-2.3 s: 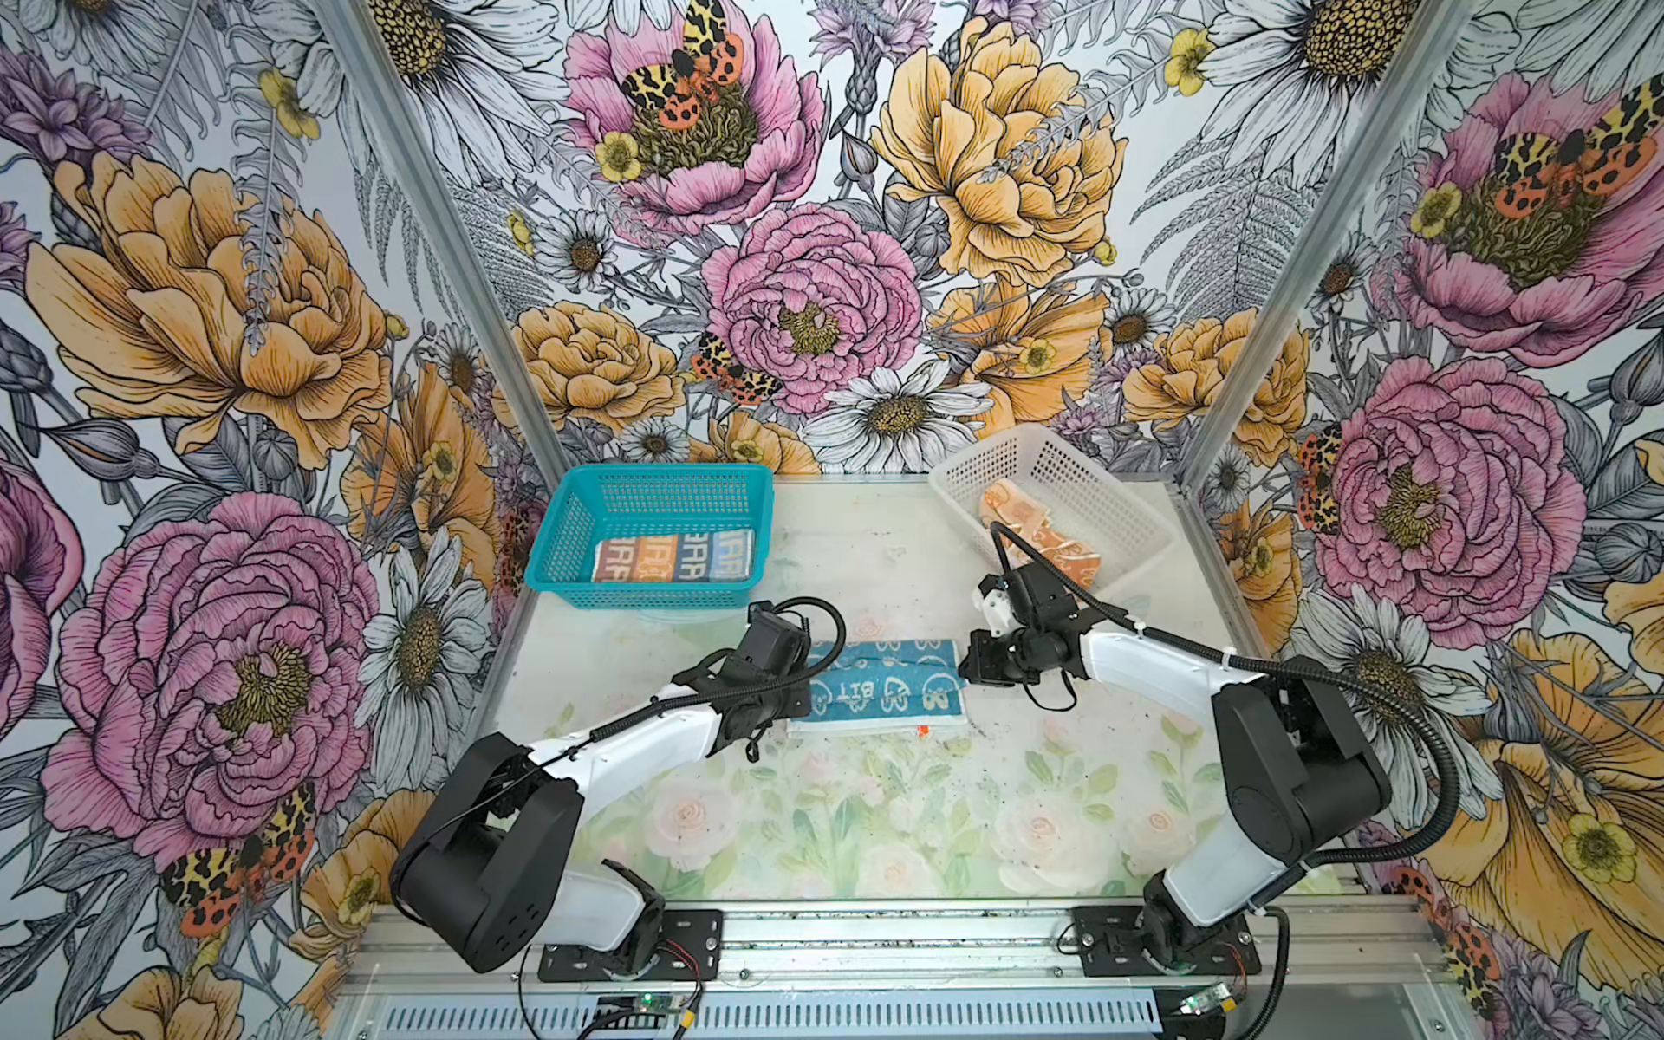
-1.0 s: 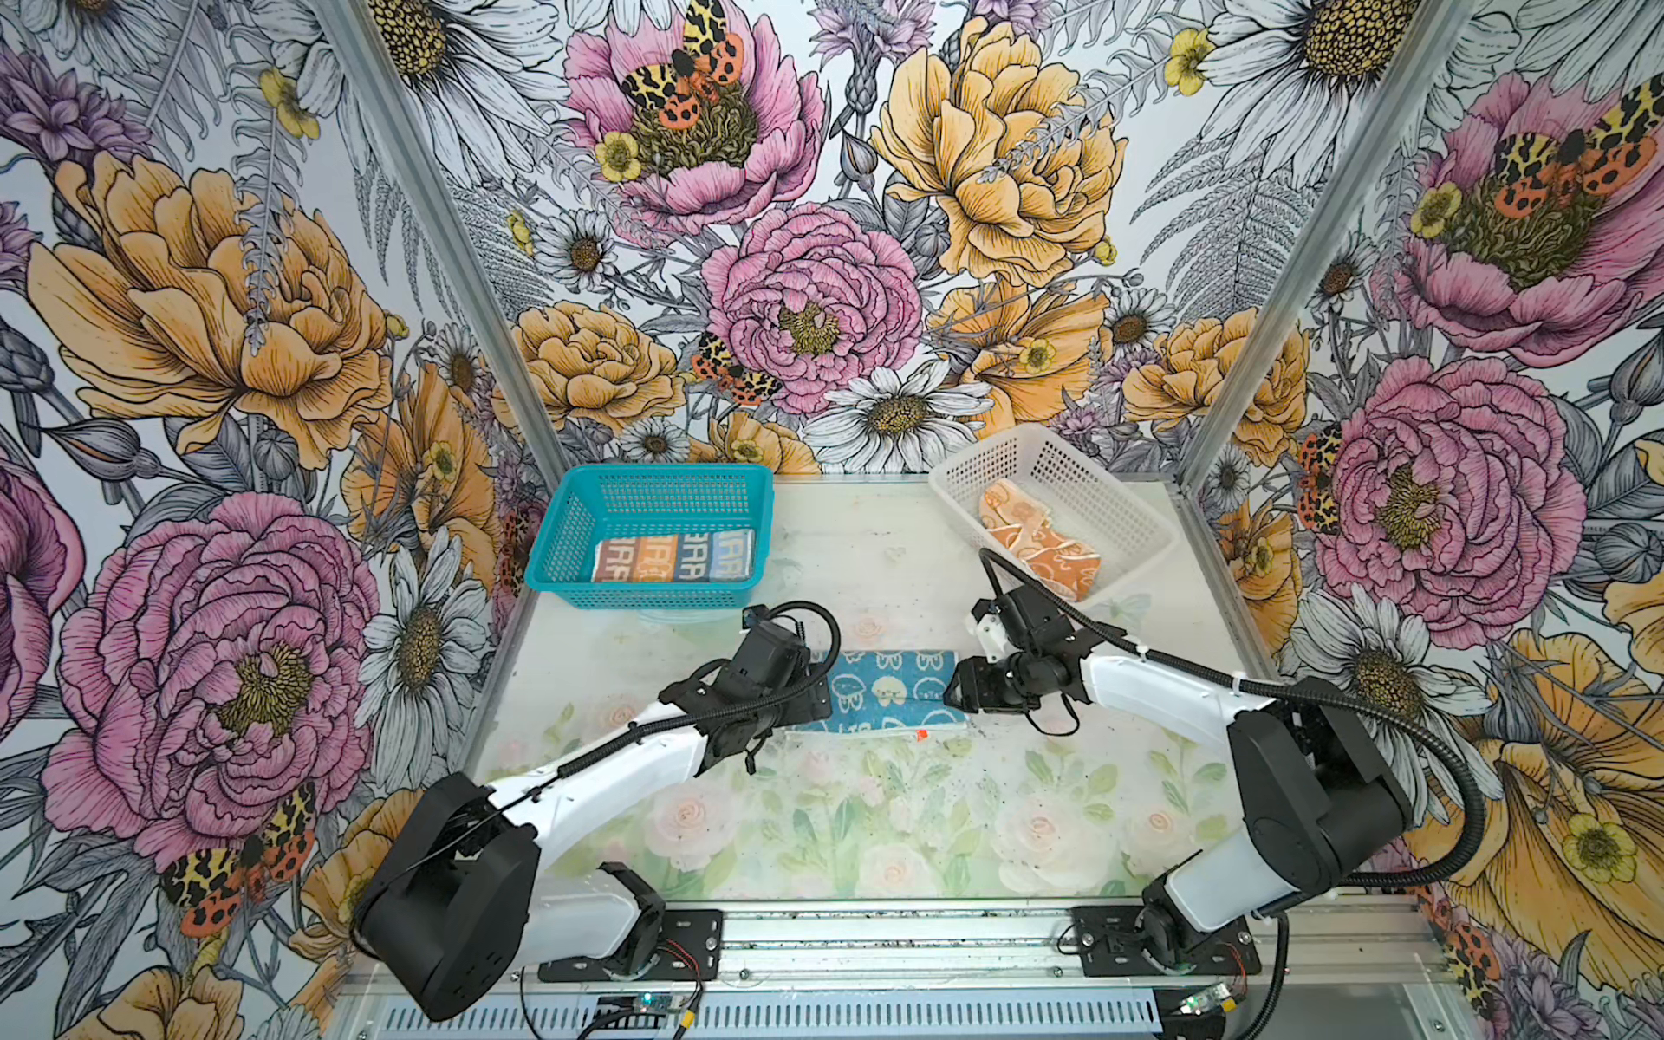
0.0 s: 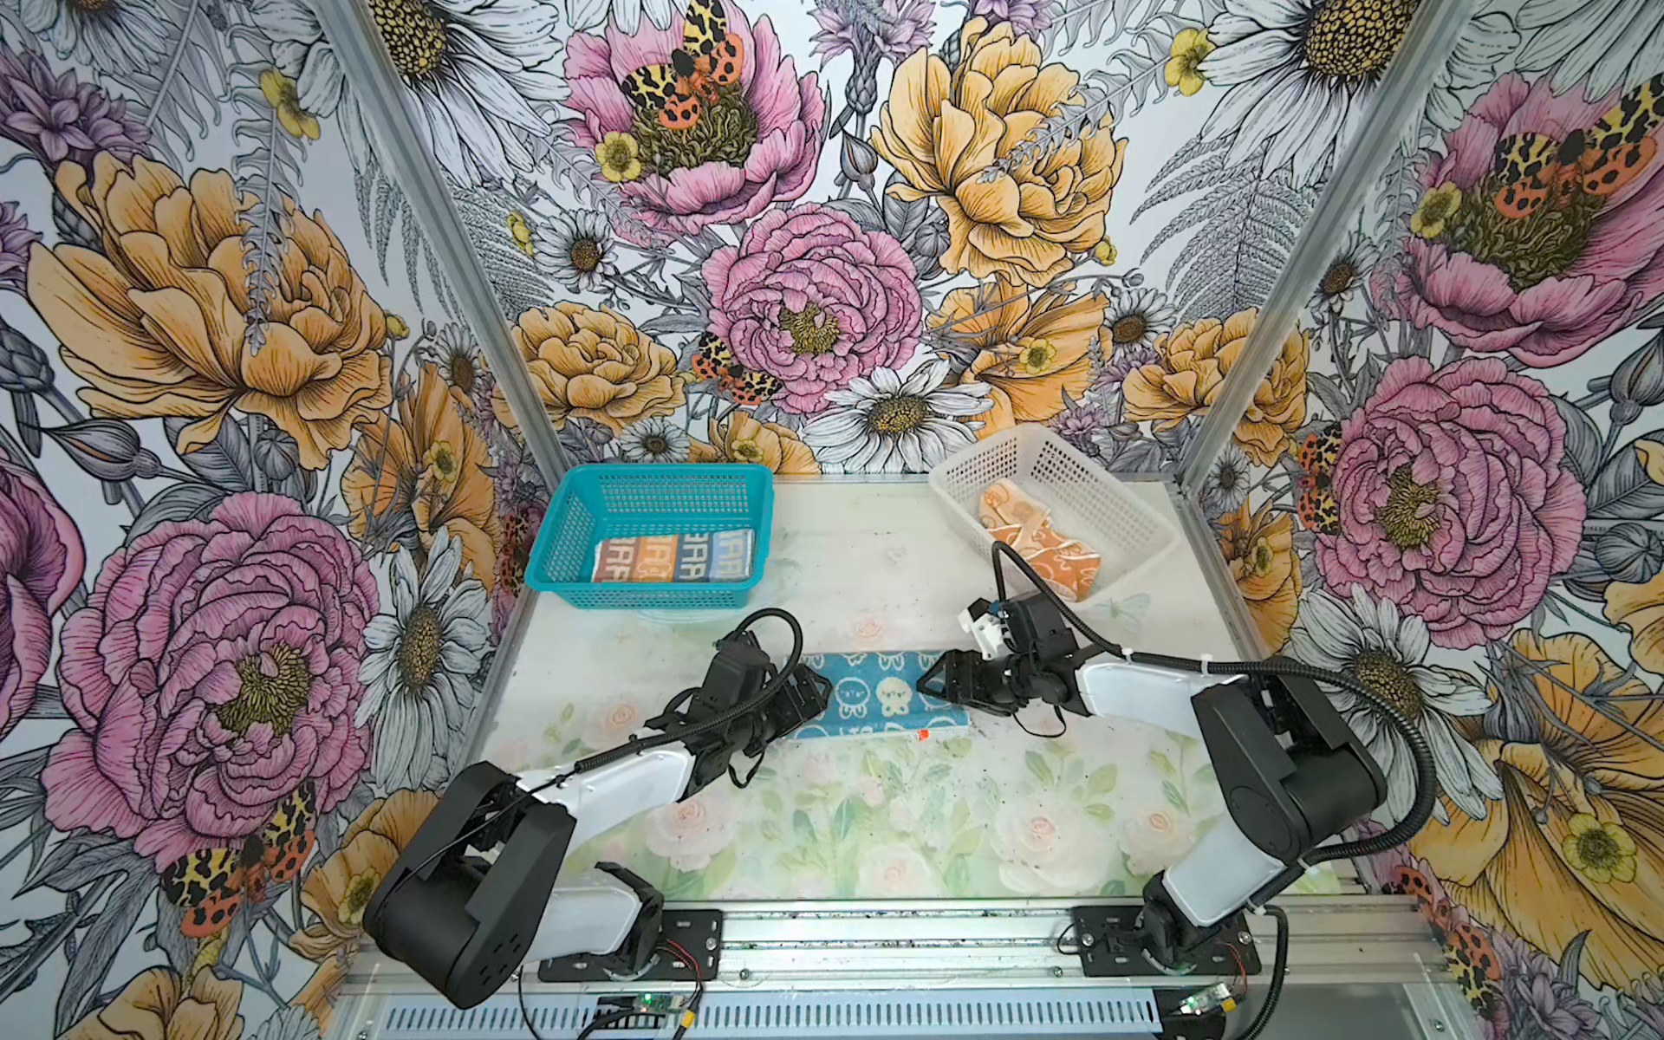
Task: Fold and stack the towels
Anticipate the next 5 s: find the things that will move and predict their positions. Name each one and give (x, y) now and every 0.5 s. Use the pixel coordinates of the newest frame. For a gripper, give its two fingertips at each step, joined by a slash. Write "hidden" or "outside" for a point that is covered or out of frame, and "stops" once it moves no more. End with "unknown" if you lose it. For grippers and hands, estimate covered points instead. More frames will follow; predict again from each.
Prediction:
blue patterned towel: (879, 694) (879, 694) (894, 692) (880, 671) (824, 607) (757, 543) (712, 538) (681, 550) stops
left gripper: (824, 705)/(829, 684) (832, 684)/(829, 655) (840, 712)/(840, 697) (832, 668)/(836, 656) (785, 595)/(792, 586) (716, 536)/(725, 529) (666, 542)/(678, 537) (644, 565)/(659, 560) (640, 567)/(662, 560) (688, 544)/(709, 536) (805, 586)/(824, 574)
right gripper: (918, 692)/(923, 676) (933, 692)/(939, 673) (931, 707)/(933, 686) (933, 670)/(932, 647) (915, 628)/(909, 603) (884, 599)/(872, 573) (861, 595)/(848, 570) (861, 594)/(848, 571) (893, 575)/(882, 552) (999, 536)/(998, 512) (1016, 542)/(1020, 521)

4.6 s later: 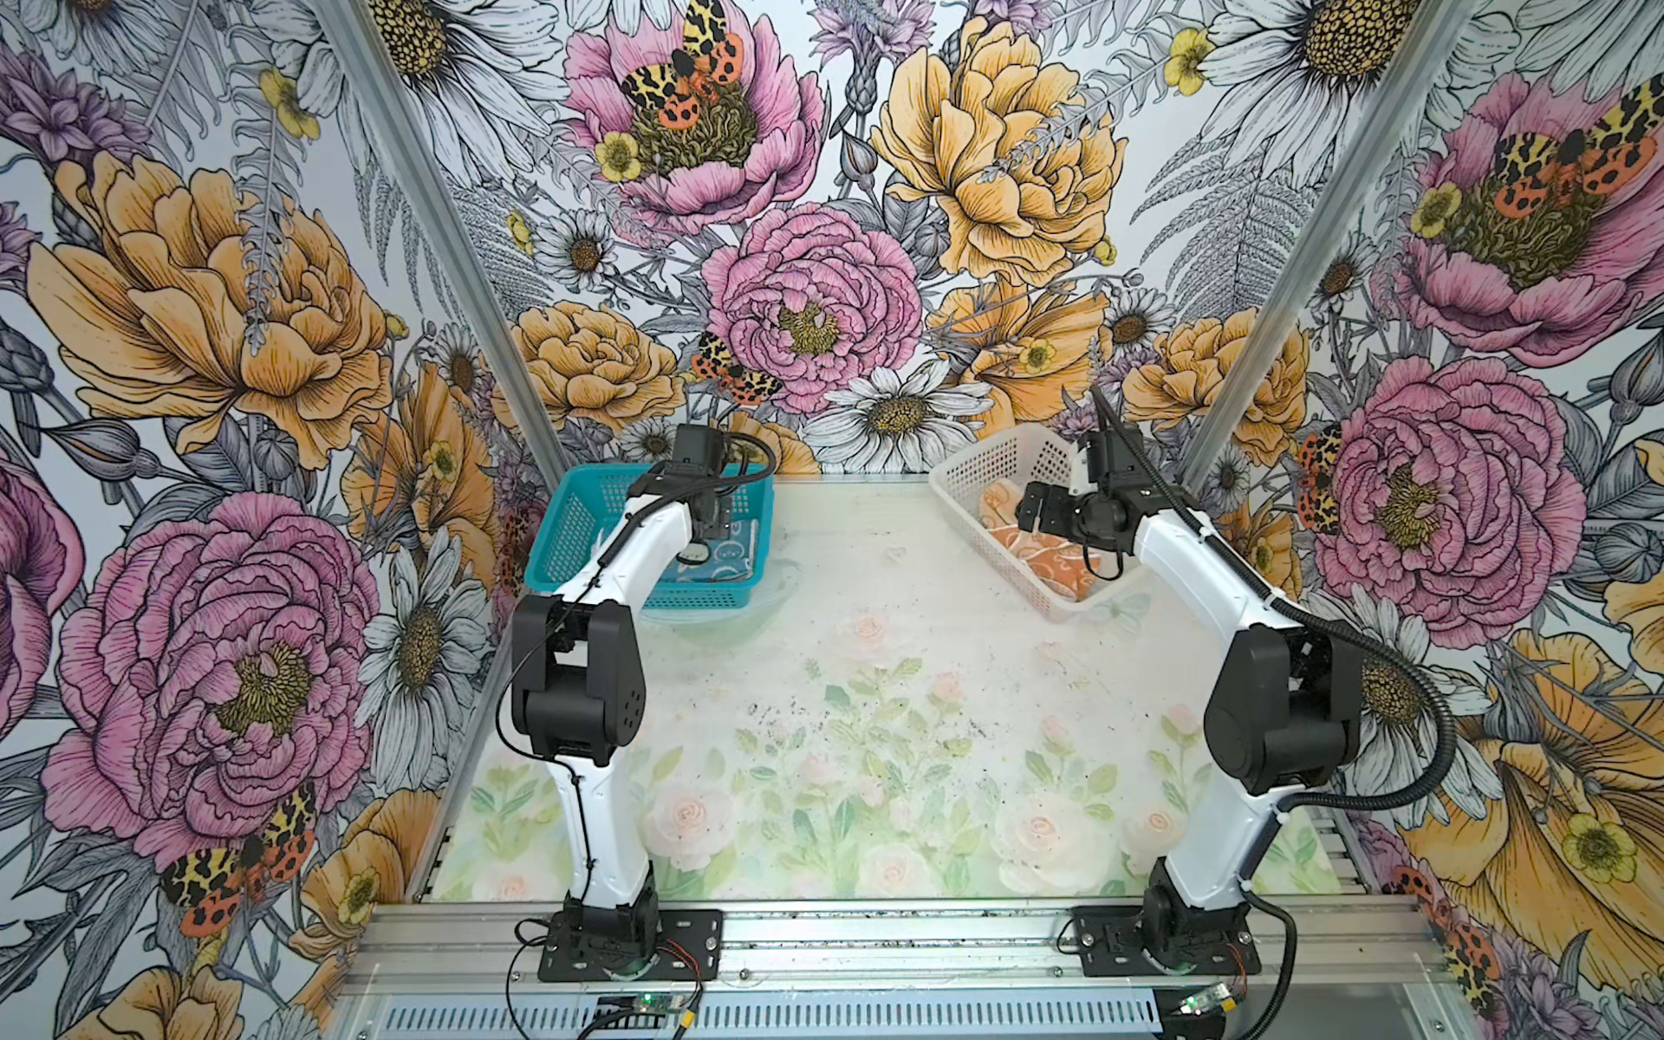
orange rabbit towel: (1040, 538) (1040, 538) (1040, 538) (1035, 533) (1012, 517) (871, 577) (886, 658) (885, 656) (884, 655) (897, 644) (896, 645)
left gripper: (699, 538)/(720, 530) (832, 598)/(850, 585) (868, 608)/(887, 595) (863, 614)/(881, 601) (842, 613)/(857, 598) (811, 624)/(814, 608) (814, 646)/(814, 631) (817, 655)/(815, 639) (819, 663)/(816, 647) stops
right gripper: (1022, 528)/(1022, 504) (1014, 546)/(1019, 525) (1024, 546)/(1027, 533) (1037, 504)/(1040, 494) (1002, 478)/(1004, 467) (889, 499)/(889, 489) (899, 616)/(901, 606) (907, 644)/(908, 632) (915, 671)/(915, 658) (952, 623)/(954, 612) (941, 637)/(940, 623)

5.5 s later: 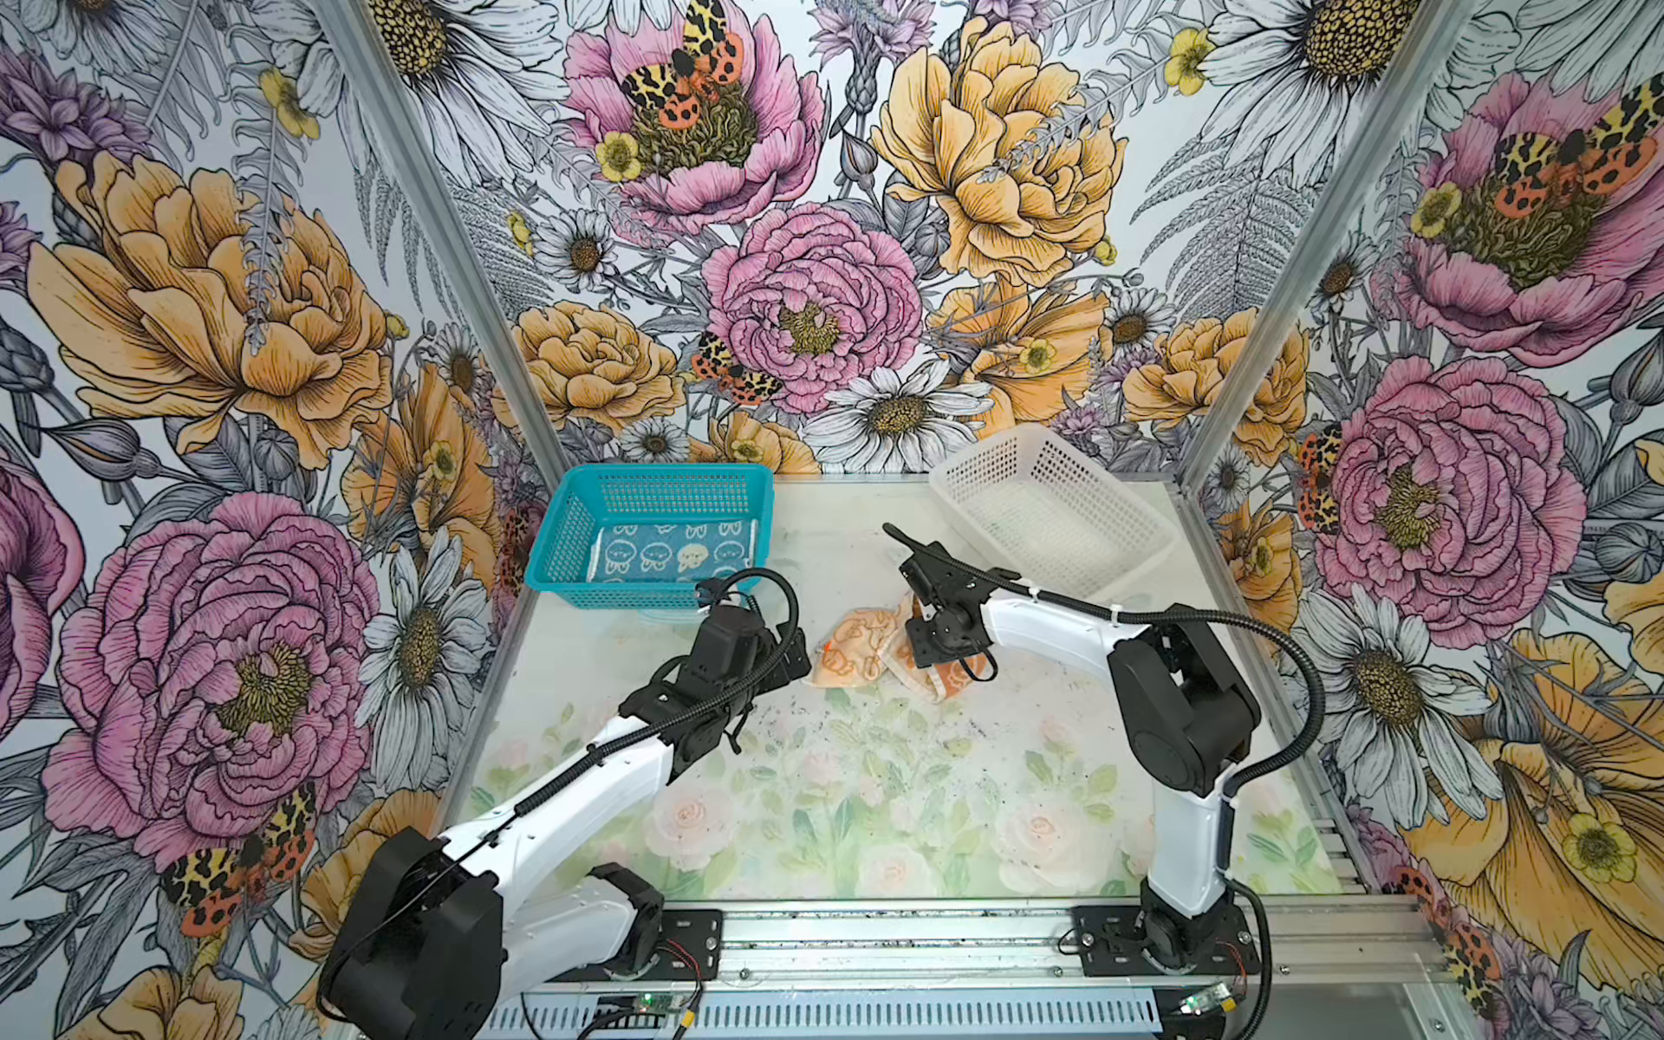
orange rabbit towel: (892, 647) (894, 643) (928, 653) (949, 659) (954, 660) (919, 644) (912, 638) stops
left gripper: (806, 673)/(803, 653) (813, 676)/(810, 657) (849, 670)/(847, 654) (891, 670)/(889, 651) (920, 656)/(918, 642) (901, 621)/(898, 608) (919, 603)/(917, 588) (912, 621)/(911, 606) (911, 653)/(911, 635) (928, 723)/(934, 705) (920, 736)/(928, 720)
right gripper: (918, 666)/(913, 647) (926, 642)/(923, 628) (988, 677)/(986, 661) (1016, 686)/(1013, 671) (1000, 684)/(1000, 669) (948, 661)/(950, 645) (961, 651)/(964, 635) (961, 647)/(964, 633) (985, 652)/(985, 639) (1009, 680)/(1009, 663) (1009, 688)/(1009, 668)

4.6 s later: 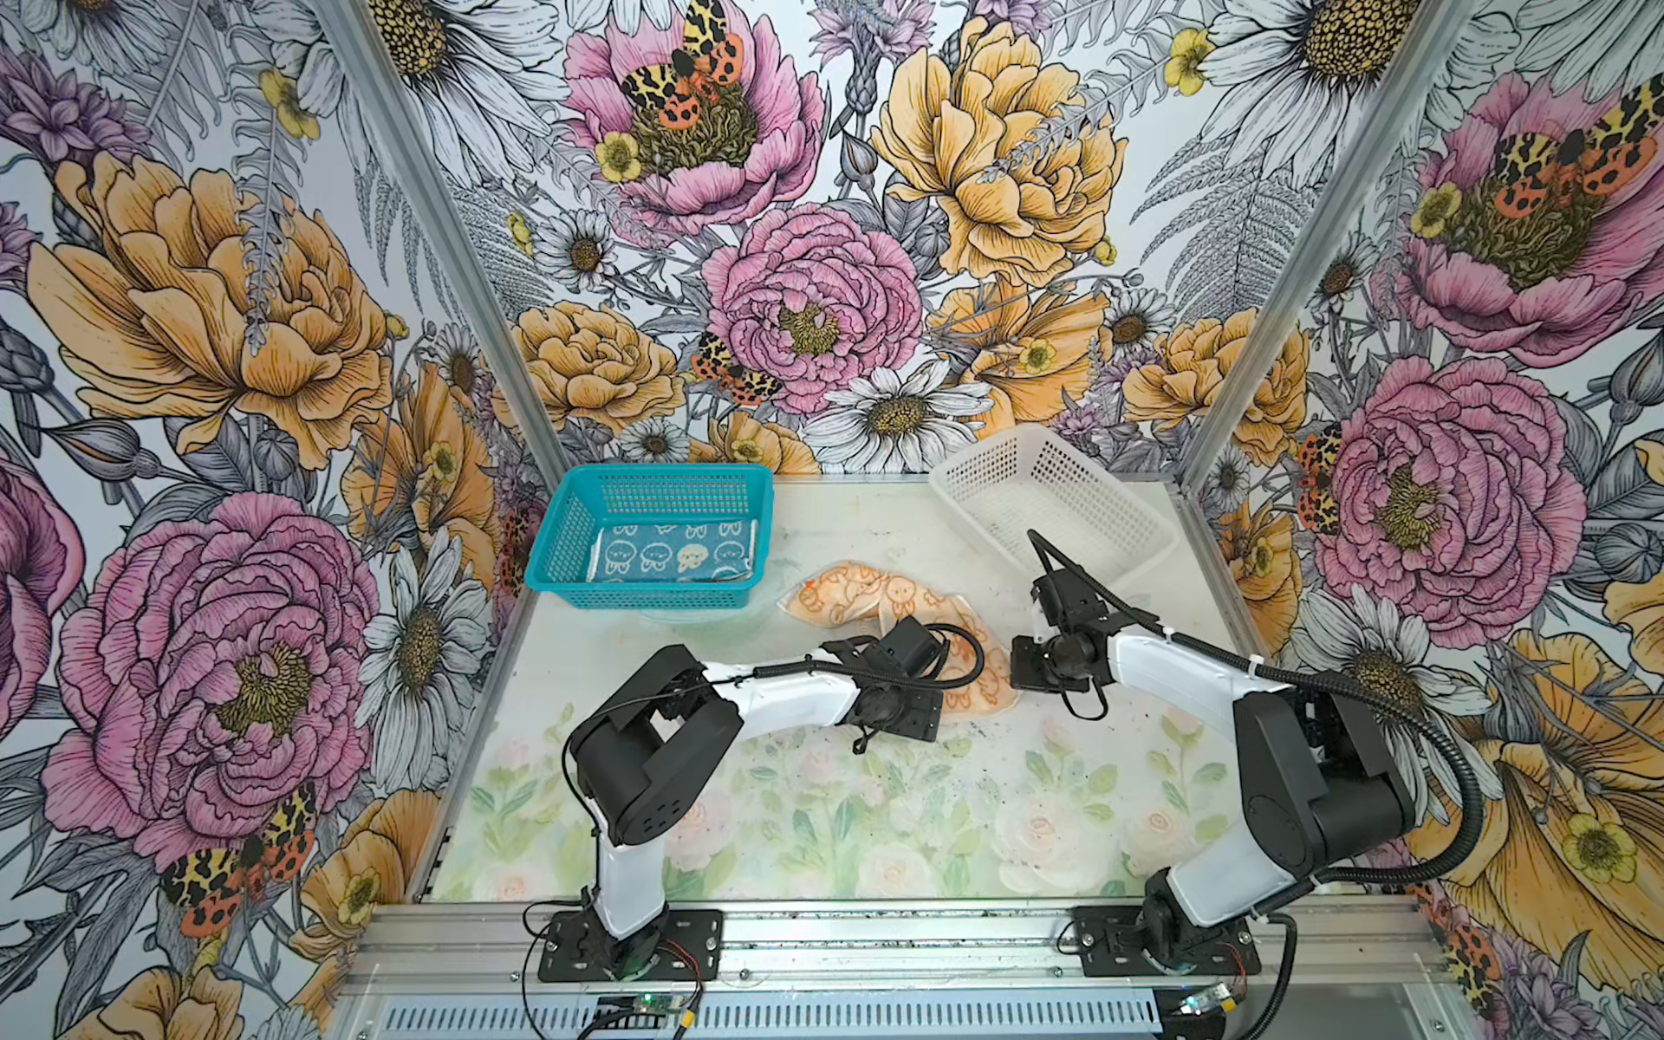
orange rabbit towel: (905, 632) (905, 632) (898, 635) (894, 637) (893, 637) (888, 620) (877, 579) (876, 523) (928, 577) (879, 673) (879, 689)
left gripper: (931, 738)/(939, 720) (918, 736)/(926, 720) (889, 716)/(896, 706) (871, 707)/(879, 699) (873, 712)/(880, 704) (857, 676)/(864, 668) (824, 578)/(826, 569) (785, 458)/(785, 447) (788, 437)/(788, 426) (796, 549)/(796, 538) (801, 624)/(801, 614)
right gripper: (1011, 686)/(1011, 668) (1009, 689)/(1009, 668) (1002, 687)/(1004, 668) (985, 692)/(988, 673) (988, 699)/(990, 687) (993, 660)/(993, 650) (987, 556)/(985, 546) (1006, 450)/(1006, 439) (1056, 426)/(1056, 416) (962, 525)/(962, 515) (958, 613)/(960, 602)

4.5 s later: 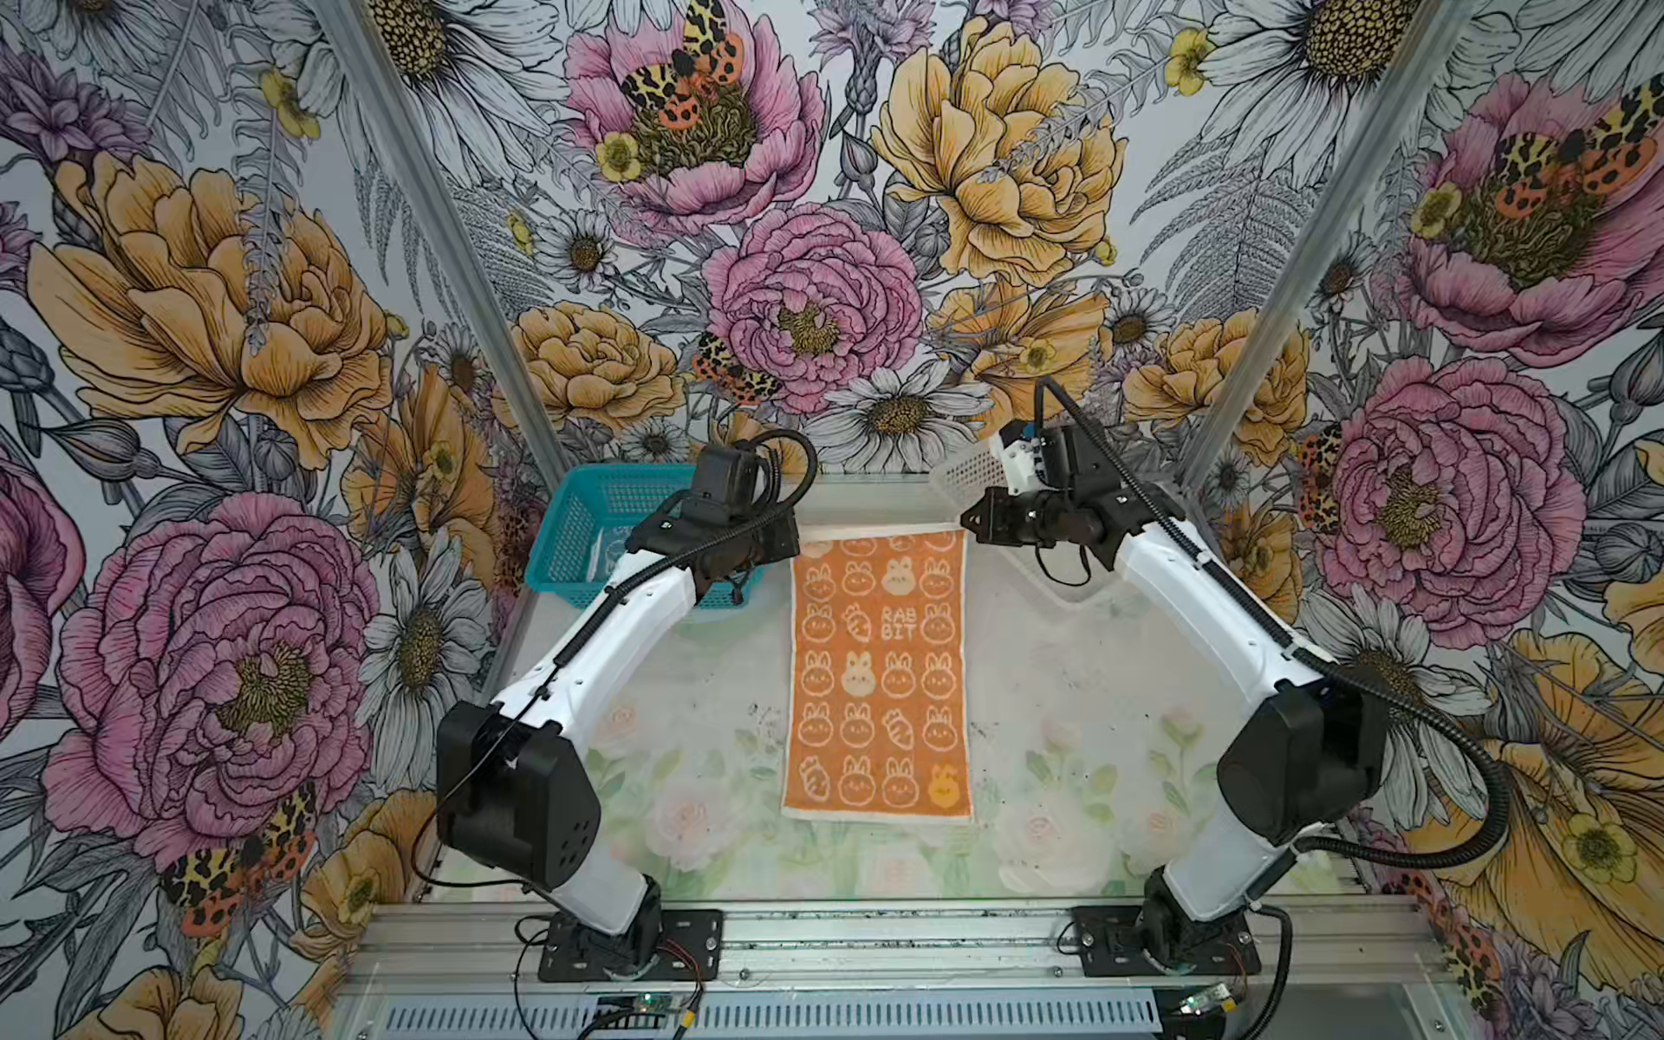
left gripper: (796, 549)/(796, 538) (801, 624)/(801, 614) (807, 700)/(807, 689) (812, 669)/(812, 659) (809, 641)/(809, 630) (800, 669)/(800, 659) (799, 716)/(799, 706) (811, 733)/(811, 722) (807, 703)/(807, 693) (800, 667)/(800, 656) (801, 711)/(801, 700)
right gripper: (962, 525)/(962, 515) (958, 613)/(960, 602) (955, 700)/(957, 690) (953, 670)/(955, 660) (953, 636)/(955, 626) (953, 661)/(956, 650) (952, 711)/(955, 701) (960, 727)/(962, 716) (947, 707)/(949, 697) (949, 665)/(949, 655) (948, 706)/(948, 694)

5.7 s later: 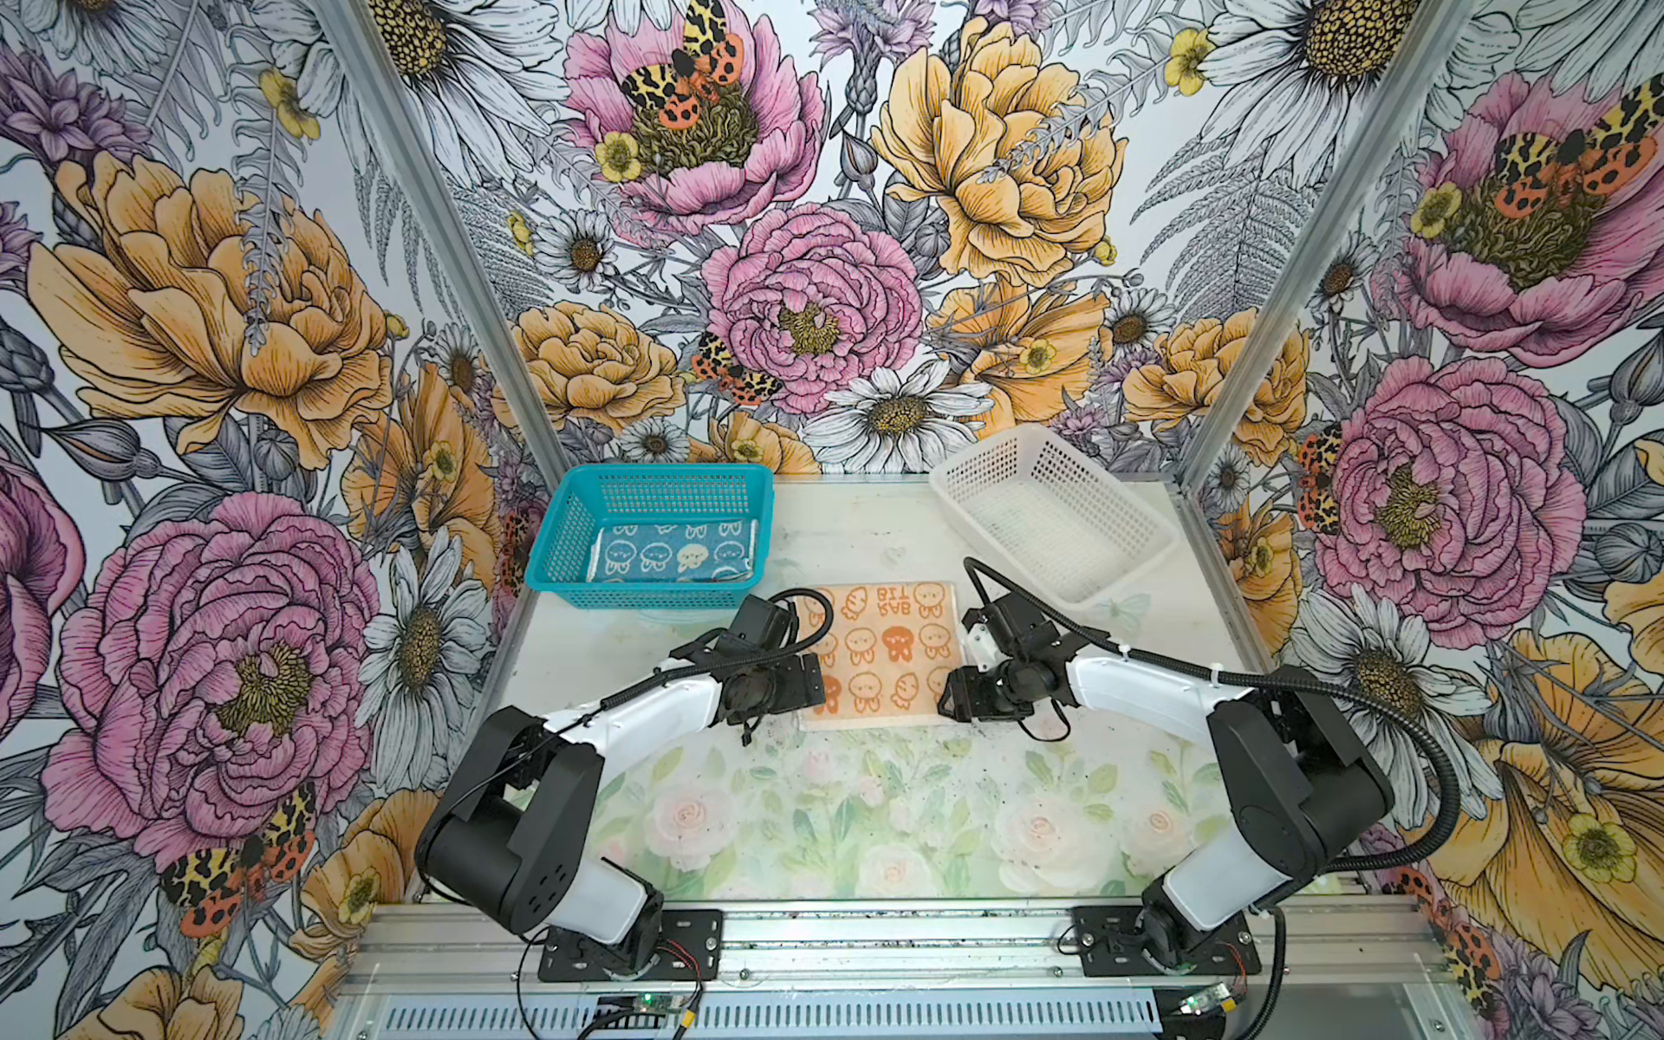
left gripper: (822, 705)/(819, 684) (844, 686)/(846, 663) (866, 668)/(874, 642) (857, 648)/(861, 622) (850, 635)/(850, 609) (849, 648)/(847, 621) (843, 645)/(842, 620) (834, 634)/(834, 614) (827, 632)/(827, 616) stops
right gripper: (941, 712)/(944, 692) (924, 686)/(927, 667) (907, 660)/(910, 642) (925, 640)/(924, 622) (940, 625)/(937, 606) stops

